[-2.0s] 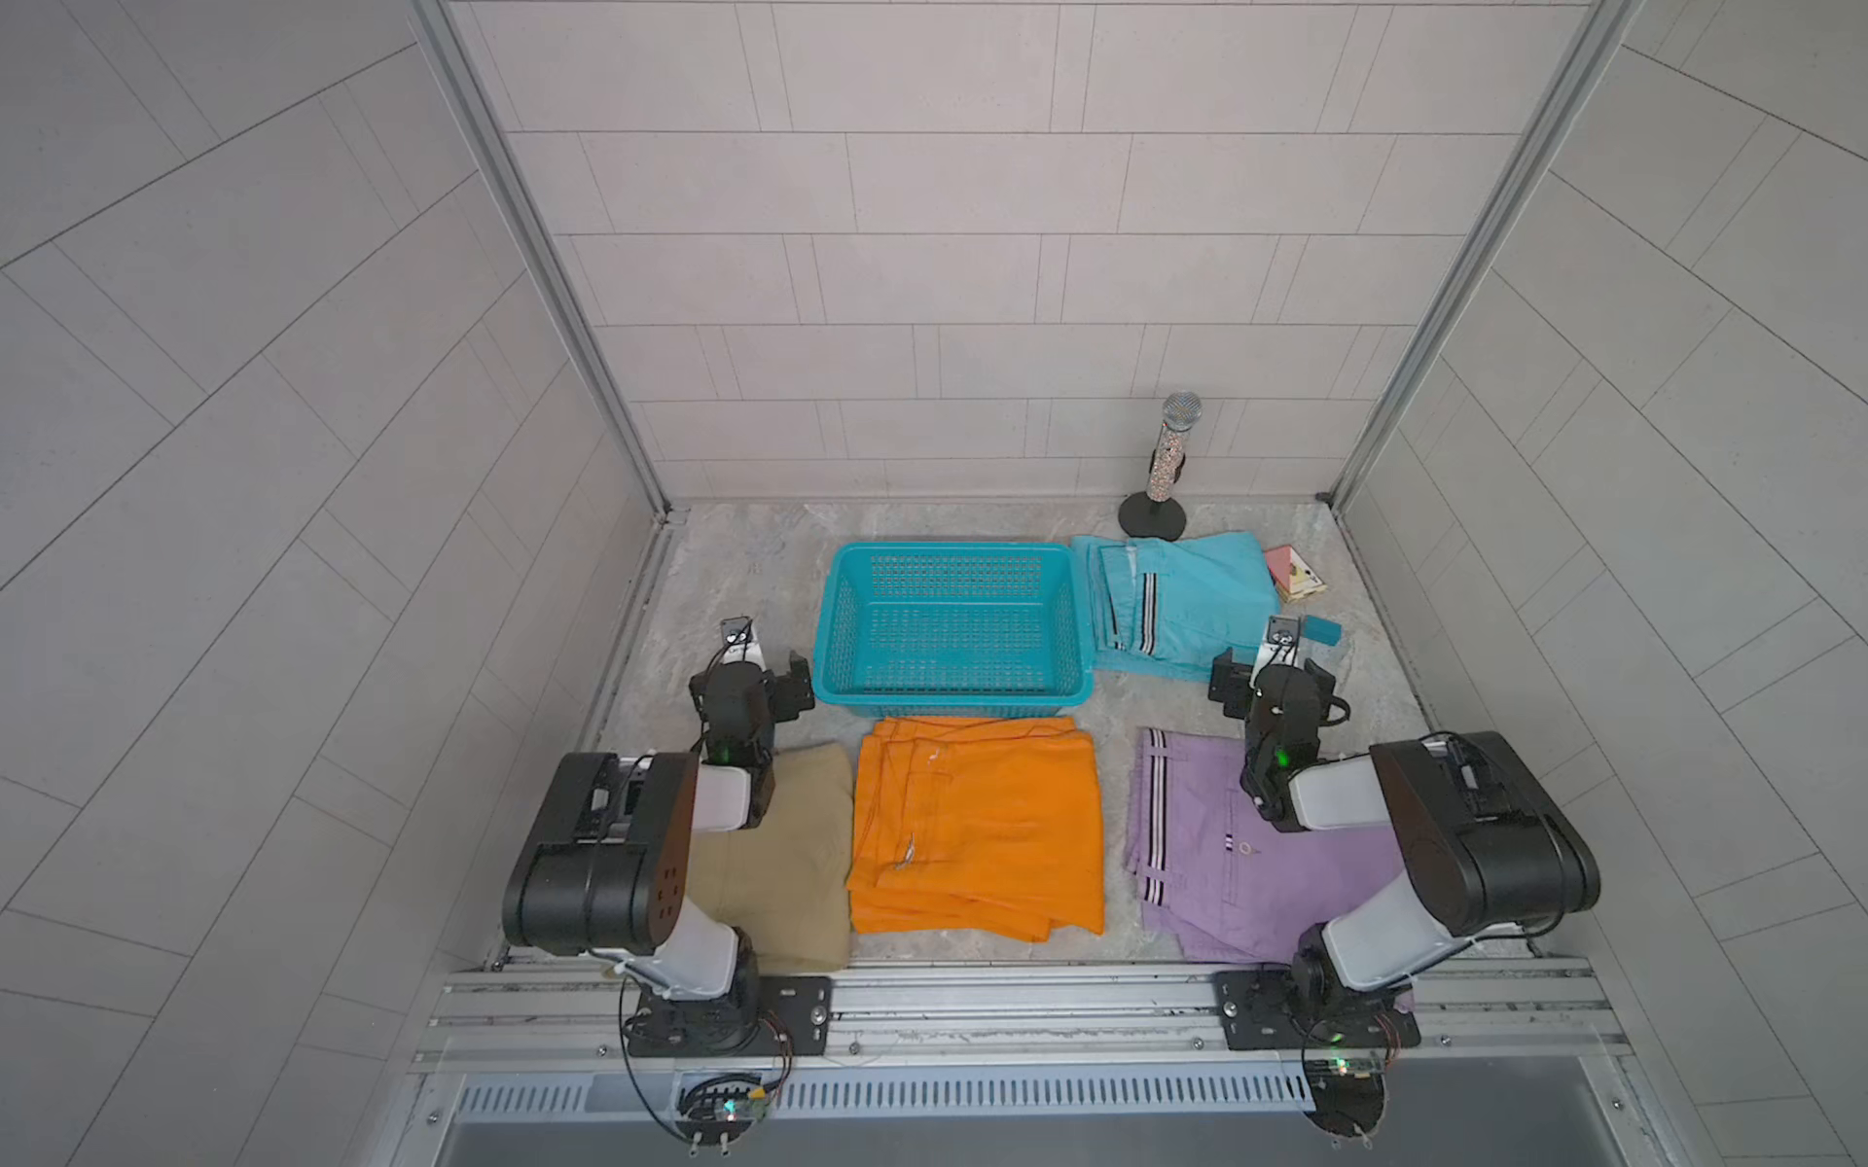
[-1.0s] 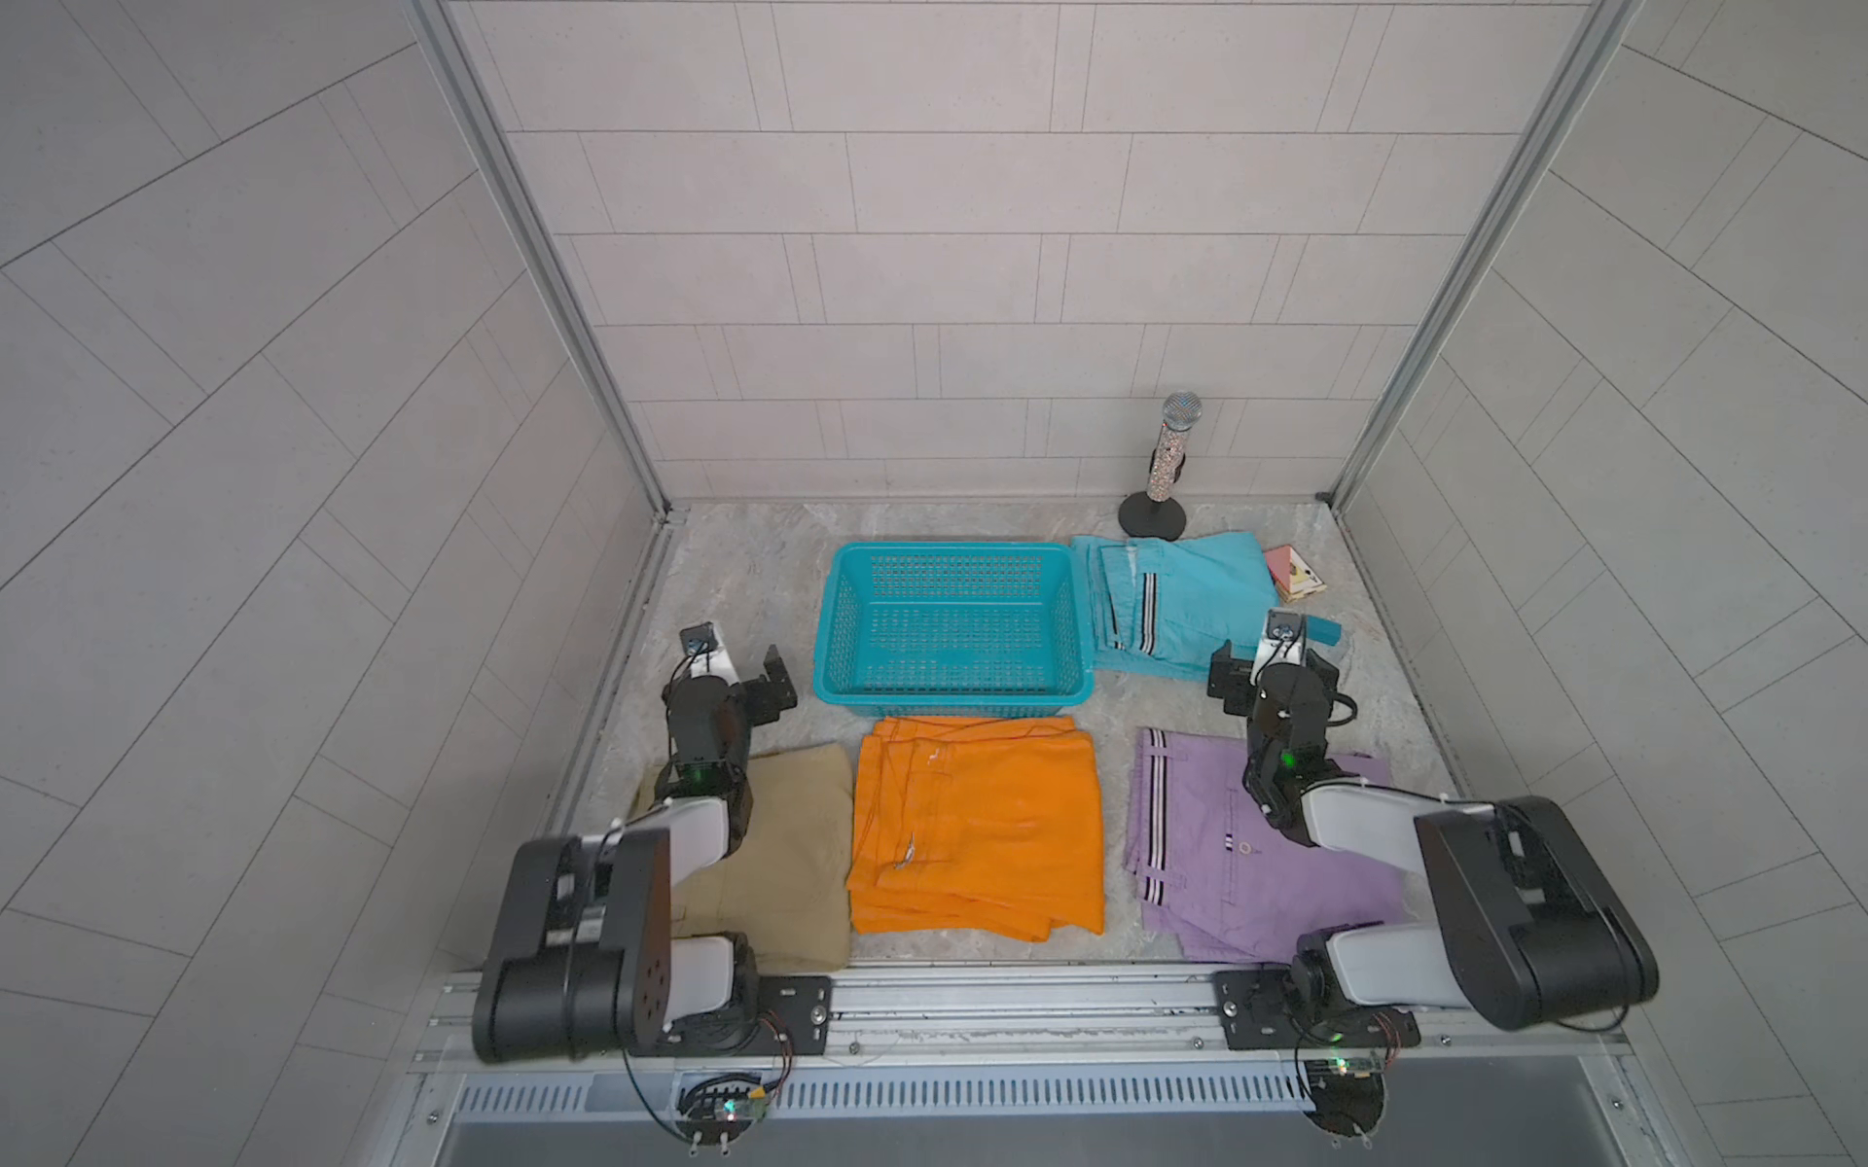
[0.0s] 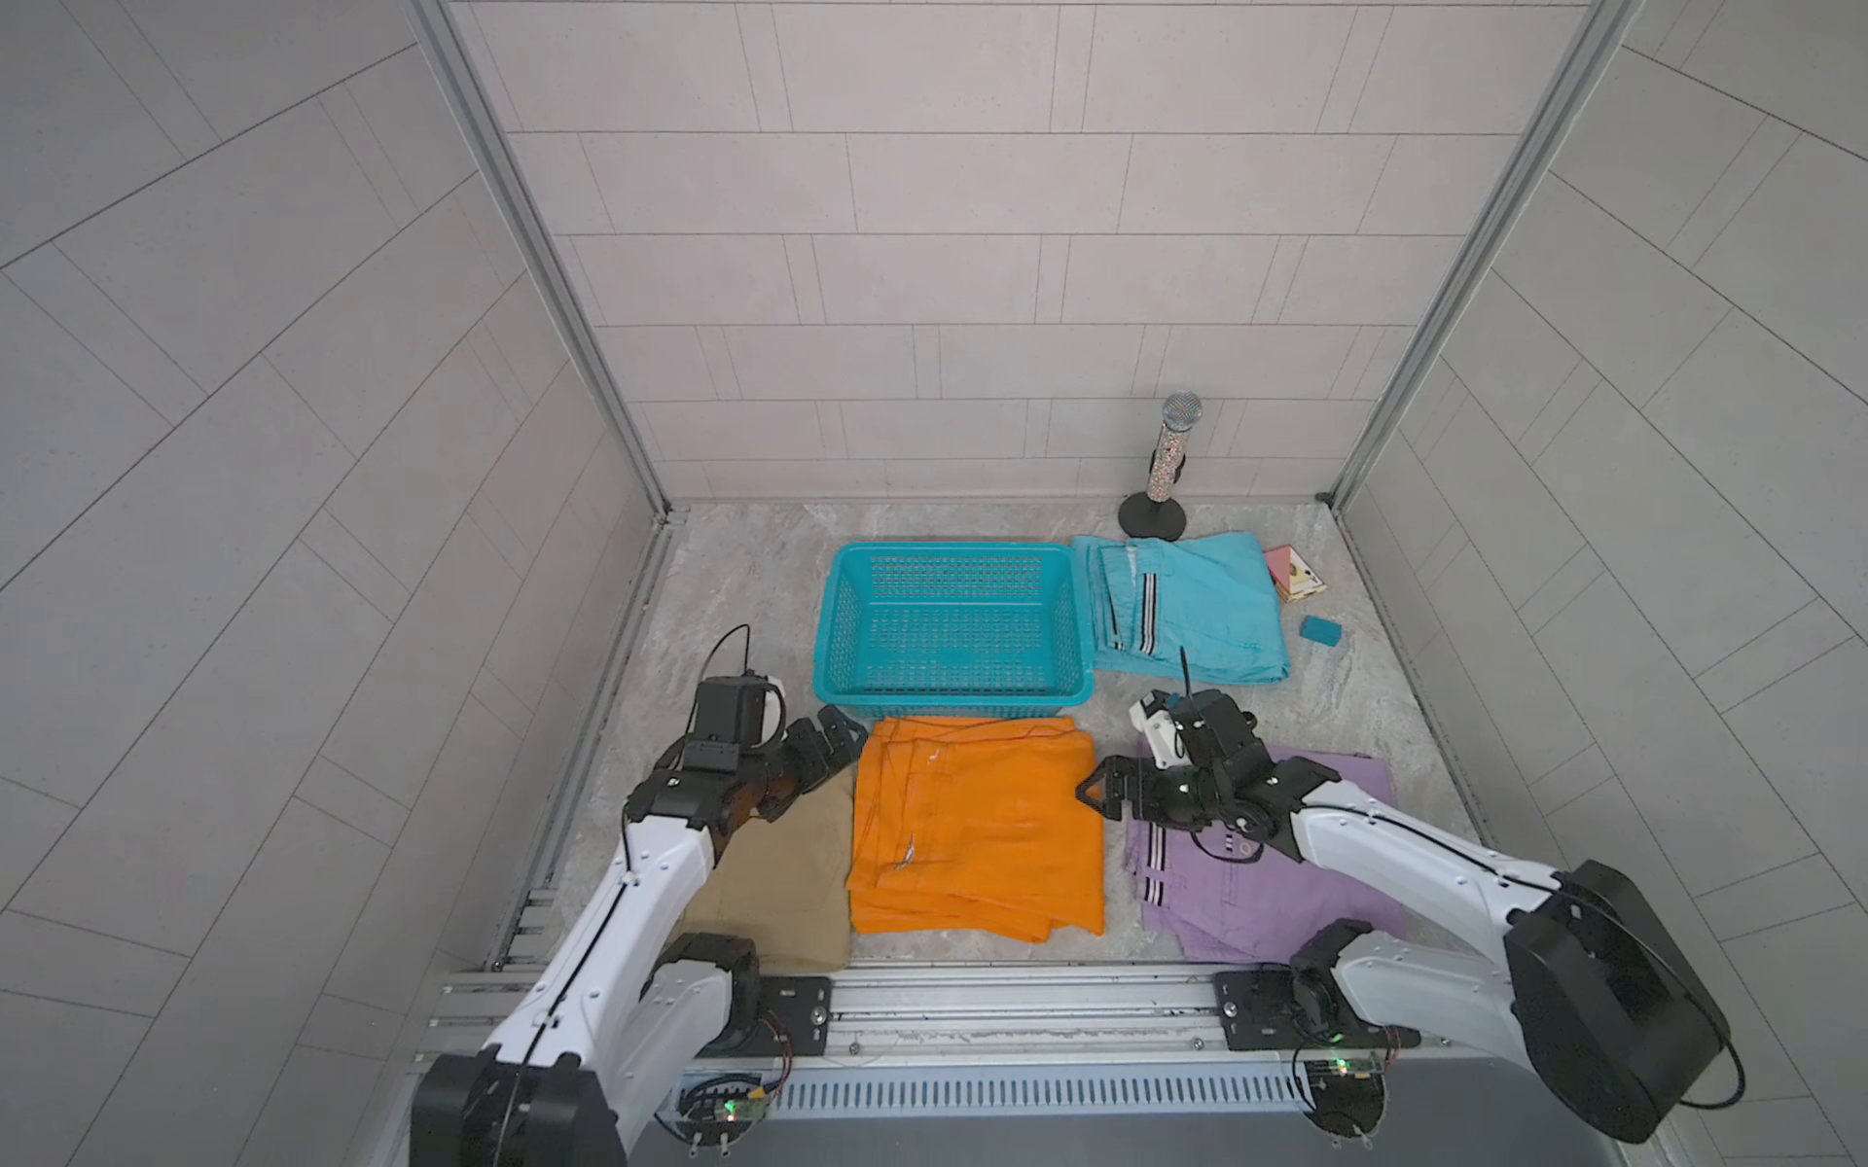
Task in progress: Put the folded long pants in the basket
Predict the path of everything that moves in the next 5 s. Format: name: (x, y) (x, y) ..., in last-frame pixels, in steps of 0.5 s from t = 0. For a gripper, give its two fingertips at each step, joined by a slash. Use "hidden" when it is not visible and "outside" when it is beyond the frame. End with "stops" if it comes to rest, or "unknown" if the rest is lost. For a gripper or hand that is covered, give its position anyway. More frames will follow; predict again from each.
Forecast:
orange folded pants: (978, 826) (990, 823) (1016, 817) (1016, 817) (1015, 819) (1008, 777) (968, 629) (960, 611) (966, 624) stops
left gripper: (867, 729)/(829, 709) (909, 762)/(879, 729) (934, 779)/(904, 746) (950, 787)/(929, 760) (937, 804)/(932, 796) (919, 757)/(916, 756) (894, 611)/(891, 609) (894, 595)/(891, 592) (904, 615)/(899, 609) (899, 561)/(875, 525) (907, 663)/(897, 617)
right gripper: (1074, 794)/(1106, 759) (1061, 803)/(1083, 775) (1092, 800)/(1100, 791) (1094, 802)/(1100, 793) (1090, 801)/(1099, 793) (1093, 753)/(1099, 750) (1037, 601)/(1042, 598) (1019, 590)/(1025, 585) (1024, 614)/(1030, 609) (1022, 583)/(1036, 542) (1002, 676)/(1006, 629)

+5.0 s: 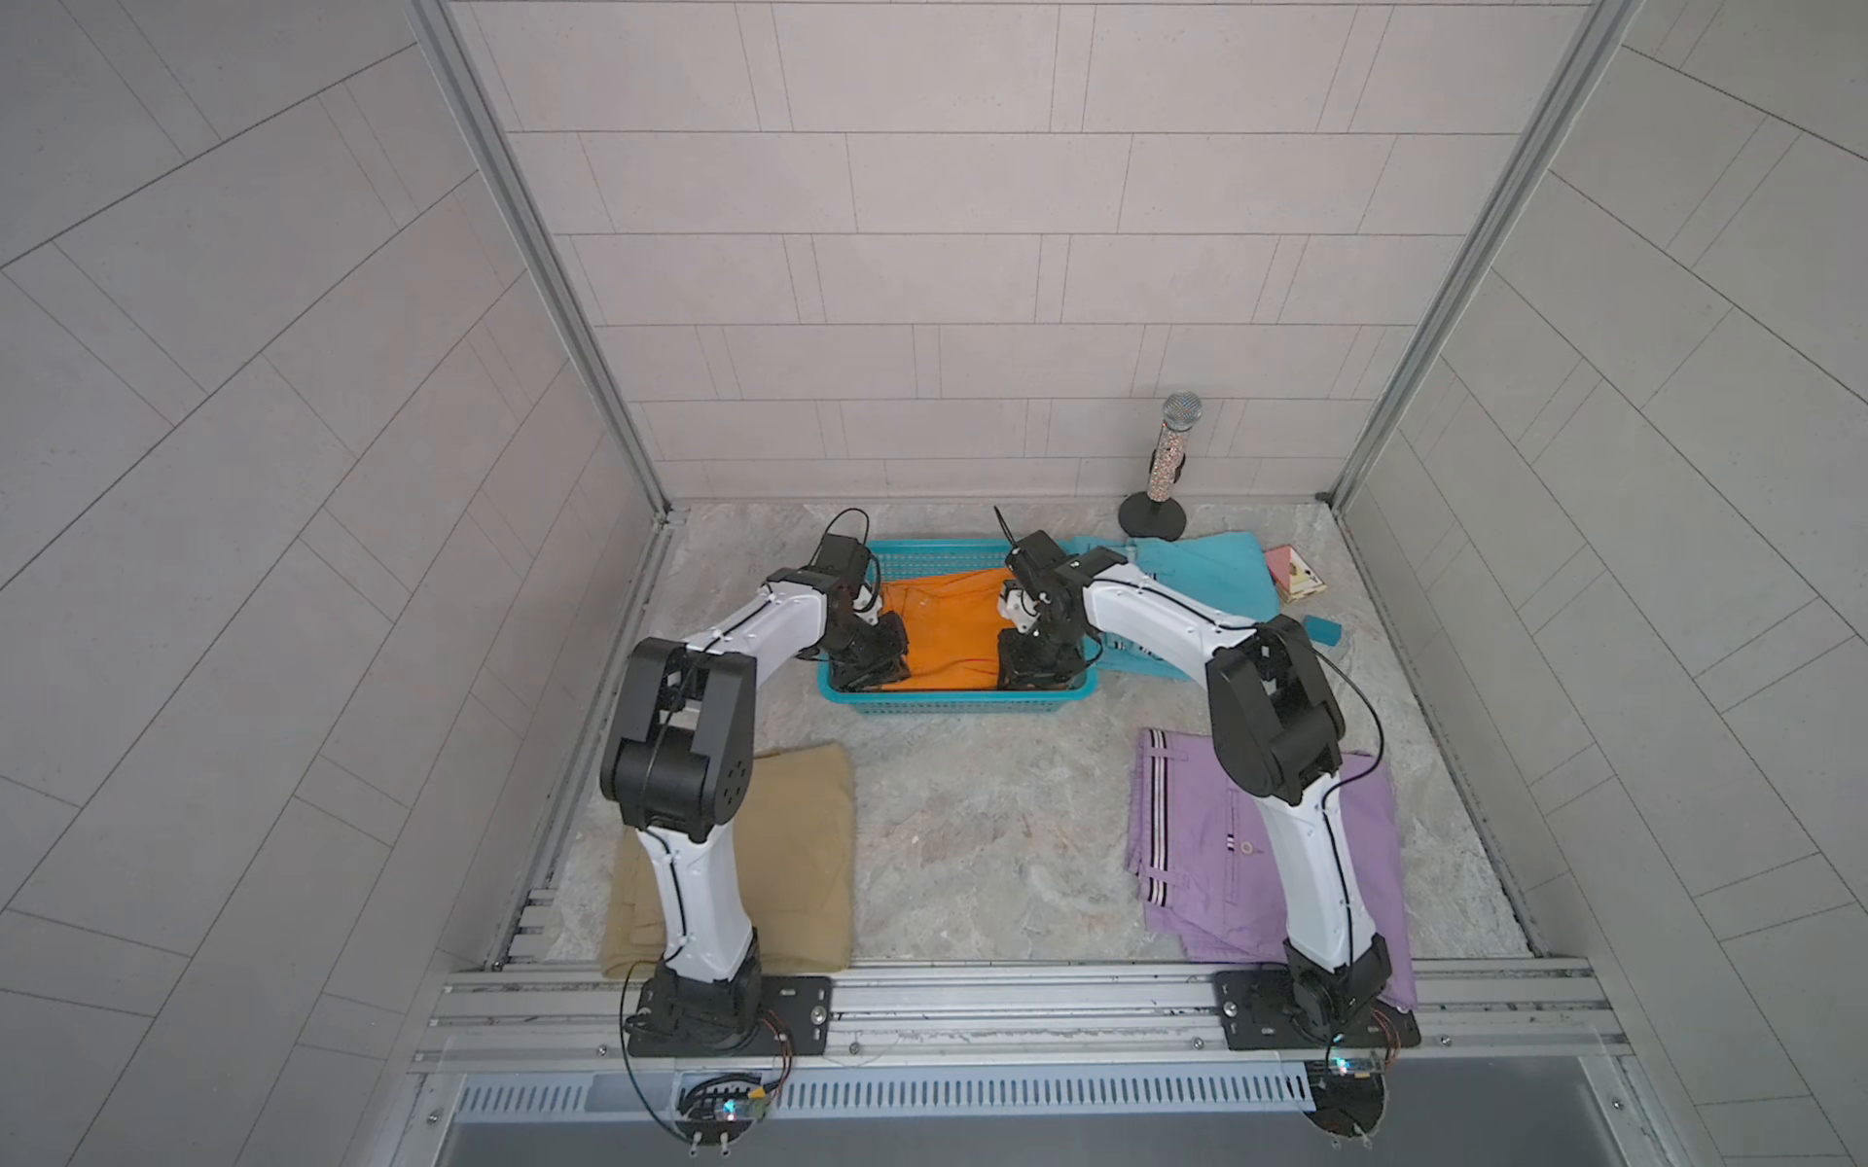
khaki folded pants: (735, 861) (735, 861) (735, 861) (735, 861) (735, 861) (735, 861) (744, 864) (937, 834) (991, 816) stops
left gripper: (908, 671)/(899, 624) (907, 641)/(897, 595) (914, 587)/(900, 545) (916, 563)/(893, 525) (818, 616)/(780, 591) (811, 718)/(774, 689) (811, 741)/(774, 712) (876, 776)/(841, 741) (897, 801)/(864, 768) (922, 785)/(887, 759) (925, 799)/(919, 794)
right gripper: (1001, 683)/(1004, 636) (993, 654)/(1001, 609) (988, 587)/(993, 546) (1007, 592)/(1013, 548) (884, 740)/(918, 708) (846, 855)/(864, 814) (829, 855)/(838, 846) (1016, 820)/(1024, 814) (1068, 807)/(1074, 801) stops

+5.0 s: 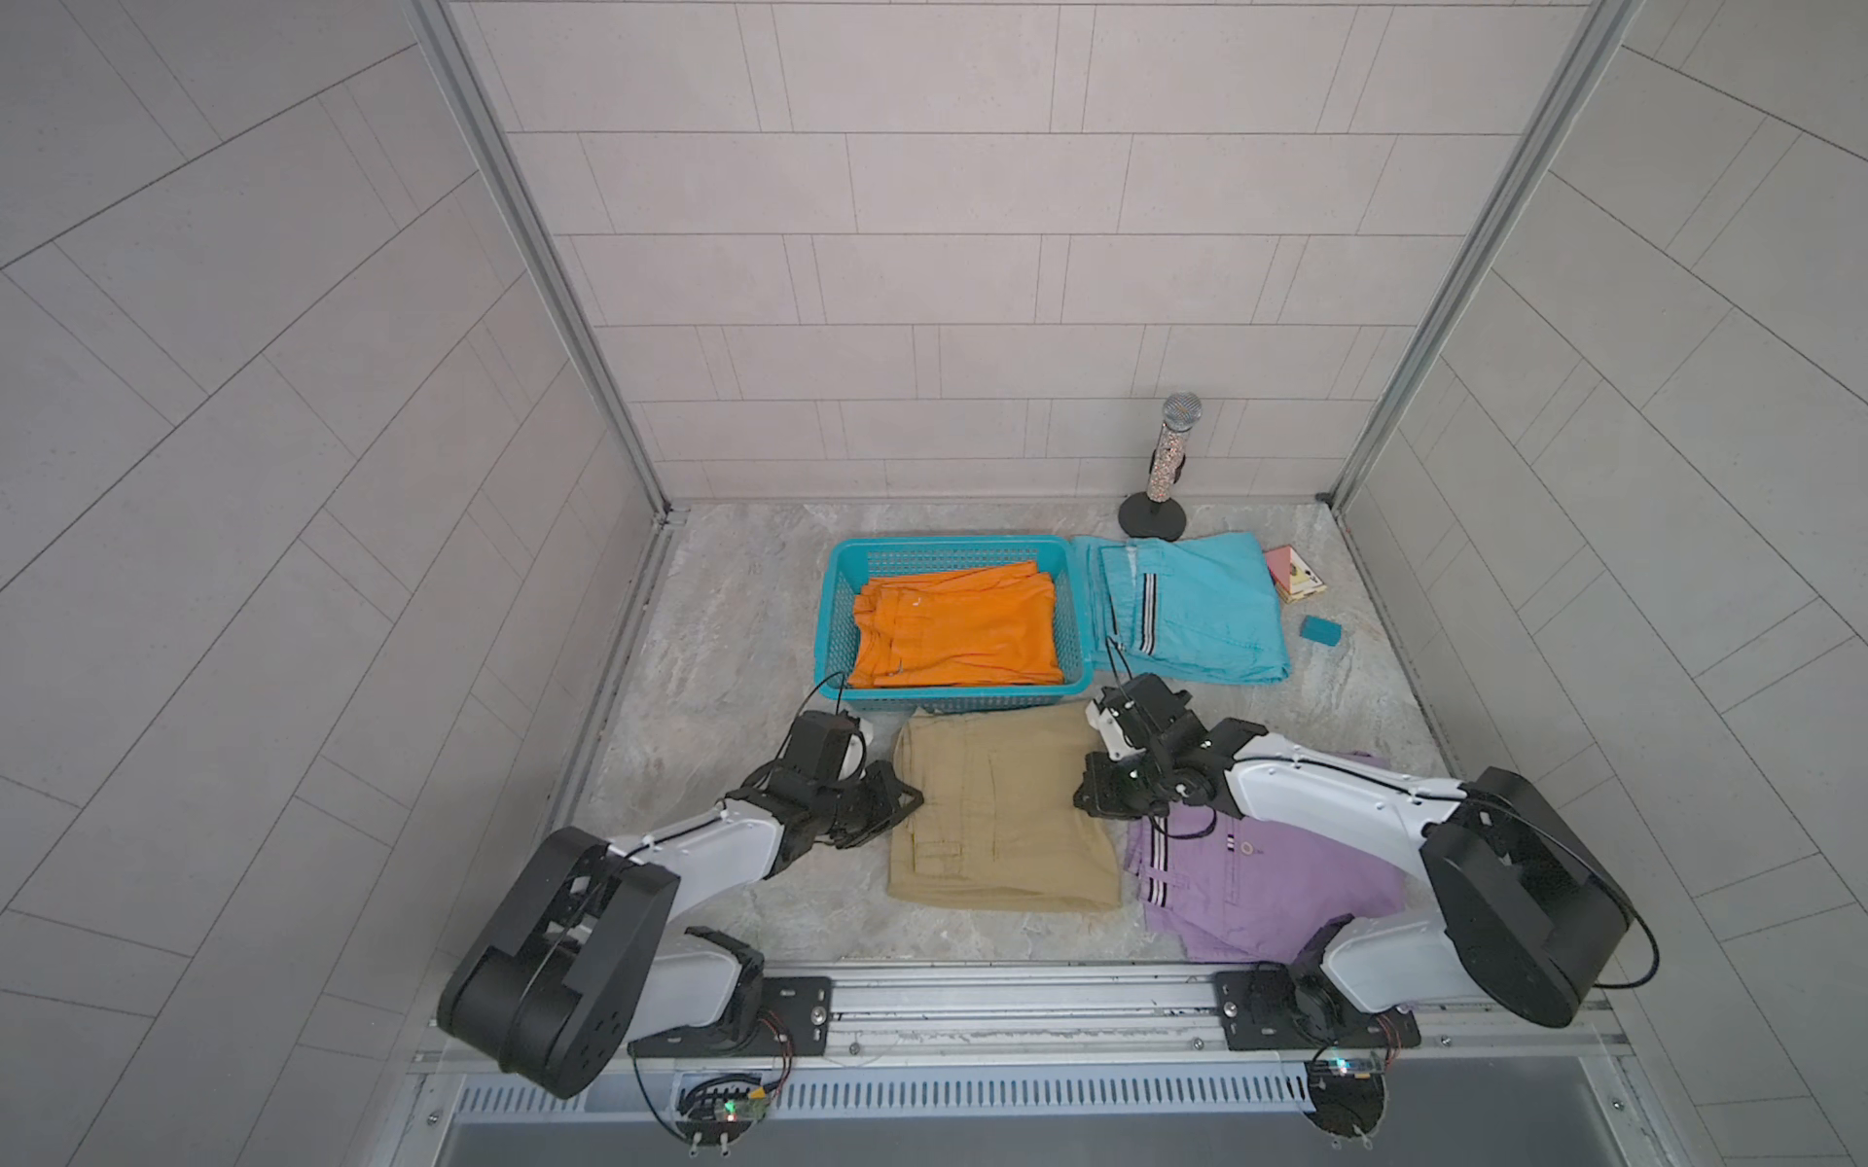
khaki folded pants: (1004, 808) (989, 779) (982, 667) (960, 613) stops
left gripper: (925, 799)/(919, 794) (902, 761)/(899, 759) (902, 642)/(899, 639) (887, 589)/(884, 586) (890, 613)/(887, 610) (902, 604)/(879, 569) (906, 629)/(886, 585) (910, 650)/(892, 600) (912, 599)/(896, 550) (922, 566)/(904, 523) (948, 621)/(925, 585)
right gripper: (1071, 799)/(1080, 794) (1068, 761)/(1074, 759) (1054, 645)/(1059, 642) (1024, 589)/(1030, 586) (1022, 618)/(1027, 613) (1022, 624)/(1027, 584) (1004, 642)/(1011, 599) (989, 660)/(995, 617) (986, 622)/(993, 581) (996, 588)/(1000, 549) (1057, 598)/(1069, 569)

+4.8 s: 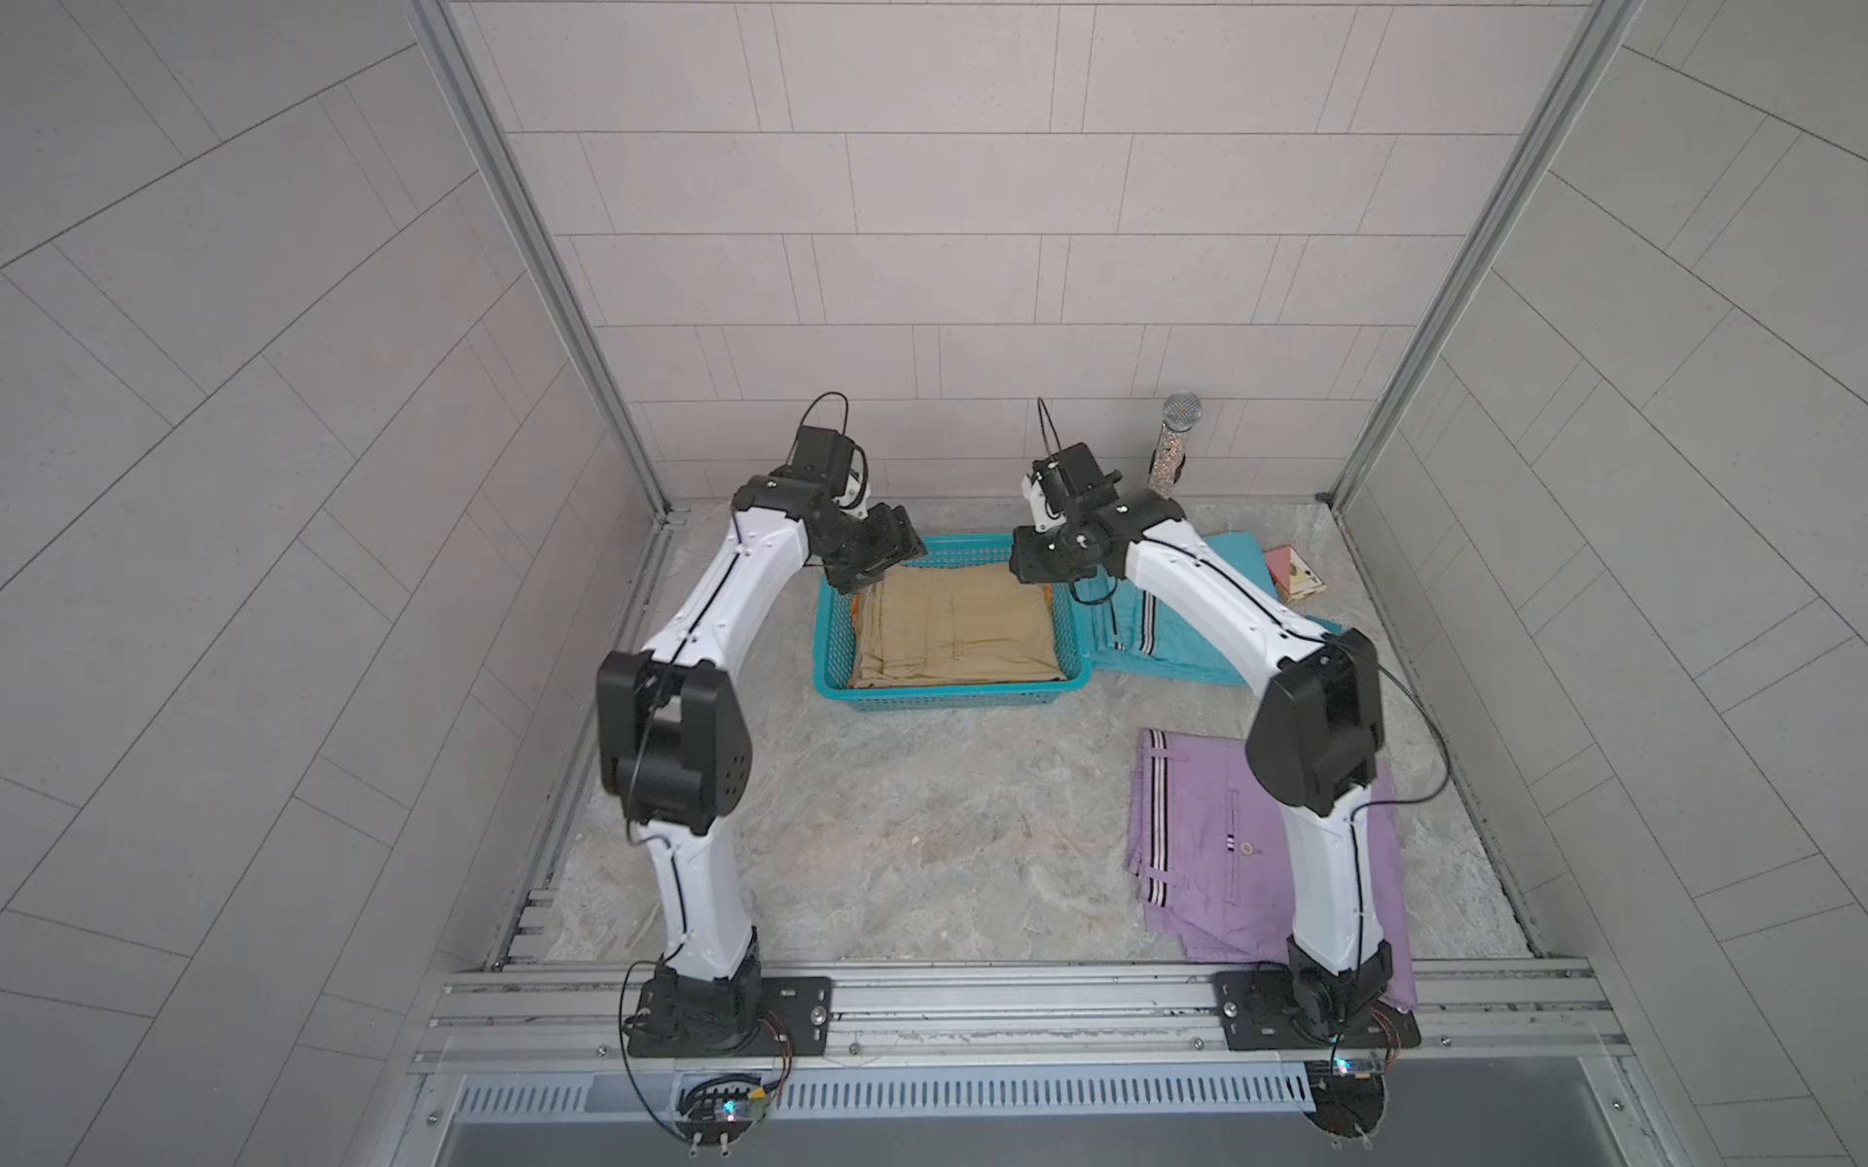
purple folded pants: (1270, 852) (1270, 852) (1270, 852) (1270, 852) (1295, 854) (1274, 857) (1122, 816) (1053, 808) (1043, 812) (1044, 819) (1041, 831)
left gripper: (925, 548)/(902, 511) (982, 731)/(960, 697) (1064, 825)/(1036, 795) (1147, 829)/(1115, 795) (1208, 845)/(1176, 810) (1166, 863)/(1155, 851) (1018, 843)/(1012, 837) (953, 849)/(947, 841) (963, 832)/(938, 808) (974, 824)/(954, 806) (968, 834)/(963, 829)
right gripper: (1010, 569)/(1016, 531) (1128, 642)/(1149, 626) (1211, 711)/(1242, 700) (1248, 759)/(1277, 737) (1257, 770)/(1289, 744) (1253, 766)/(1285, 739) (1210, 785)/(1242, 754) (1132, 777)/(1169, 747) (1119, 793)/(1137, 777) (1119, 815)/(1126, 808) (1114, 826)/(1120, 820)

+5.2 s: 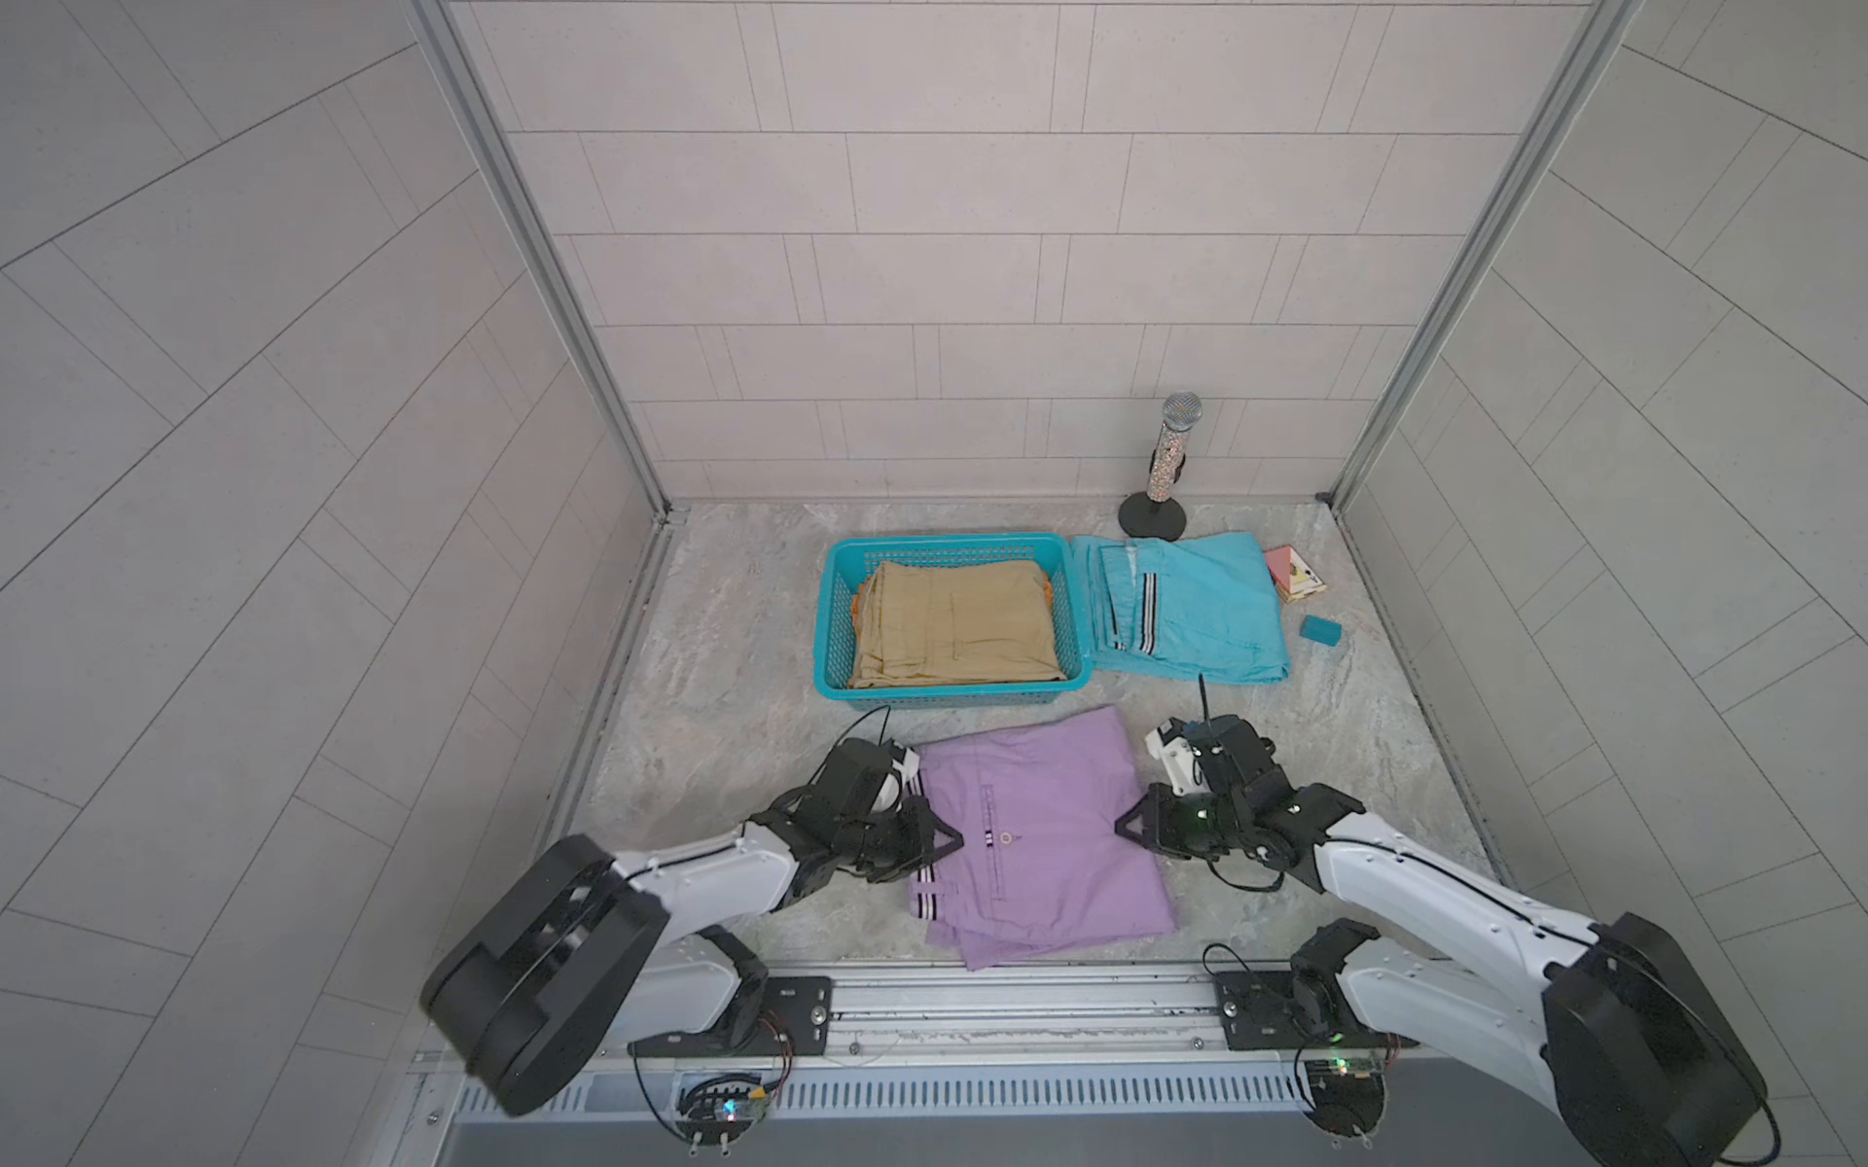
purple folded pants: (1039, 837) (1027, 791) (987, 648) (957, 598) (957, 610) stops
left gripper: (963, 840)/(960, 837) (940, 794)/(937, 791) (916, 645)/(914, 642) (899, 587)/(896, 584) (896, 604)/(893, 601) (905, 586)/(882, 549) (841, 572)/(820, 528) (896, 639)/(873, 595) (899, 643)/(874, 601) (901, 548)/(877, 510) (908, 586)/(890, 540)
right gripper: (1112, 829)/(1118, 823) (1112, 776)/(1118, 773) (1068, 645)/(1074, 642) (1016, 589)/(1022, 587) (1010, 610)/(1016, 604) (1016, 621)/(1036, 589) (1024, 584)/(1054, 560) (1020, 646)/(1035, 606) (1023, 662)/(1033, 619) (1013, 574)/(1019, 532) (998, 589)/(1001, 551)

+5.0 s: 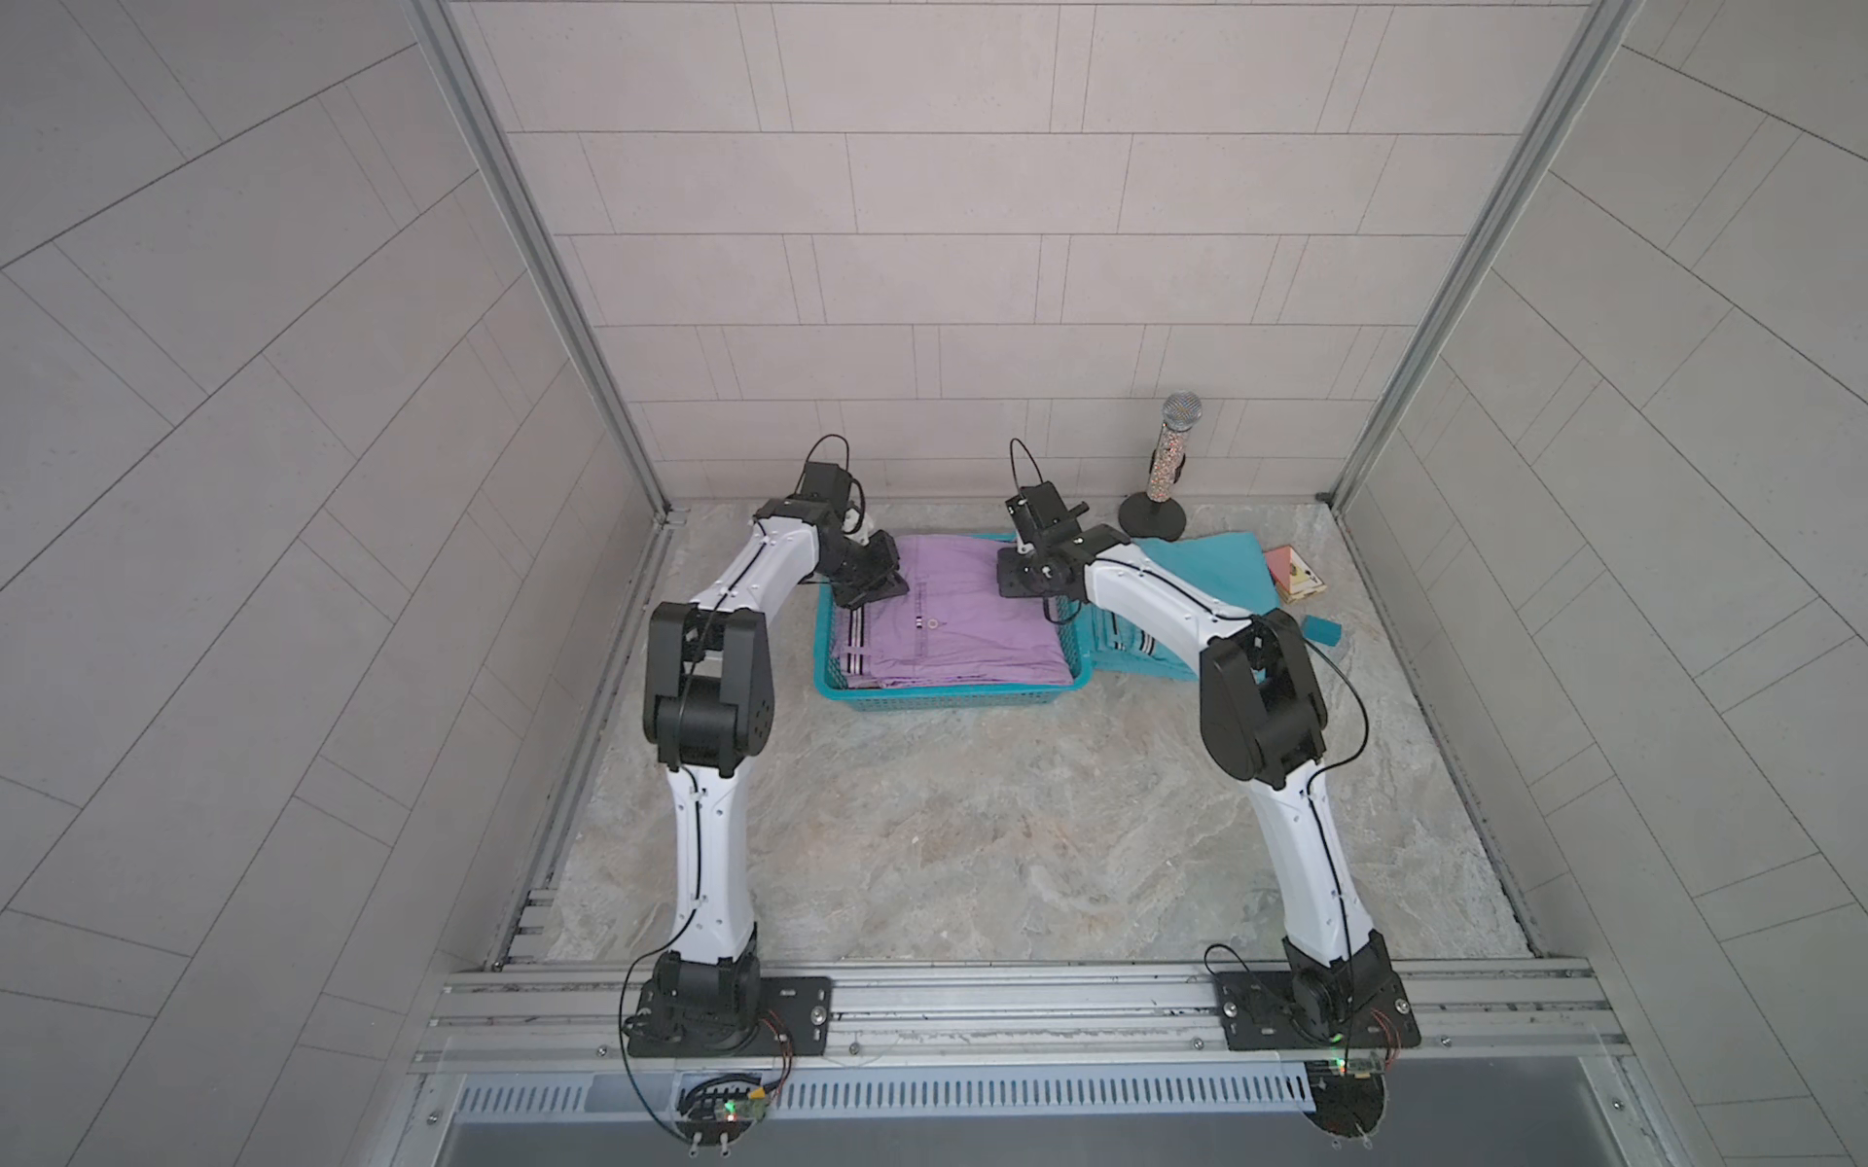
turquoise folded pants: (1182, 607) (1182, 607) (1182, 607) (1181, 603) (1180, 600) (1190, 639) (1200, 728) (1180, 774) (1157, 792) (1147, 805) (1113, 815)
left gripper: (908, 586)/(890, 540) (902, 572)/(873, 528) (882, 619)/(849, 586) (875, 654)/(843, 619) (872, 654)/(839, 619) (889, 670)/(854, 635) (967, 754)/(935, 720) (999, 808)/(970, 777) (1021, 805)/(987, 776) (1065, 785)/(1033, 756) (1019, 812)/(1009, 802)
right gripper: (998, 589)/(1001, 551) (1030, 586)/(1036, 546) (1159, 598)/(1188, 575) (1149, 657)/(1180, 631) (1160, 645)/(1186, 624) (1194, 701)/(1206, 690) (1209, 798)/(1221, 786) (1188, 857)/(1200, 842) (1158, 881)/(1170, 867) (1156, 904)/(1170, 890) (1105, 858)/(1146, 836)

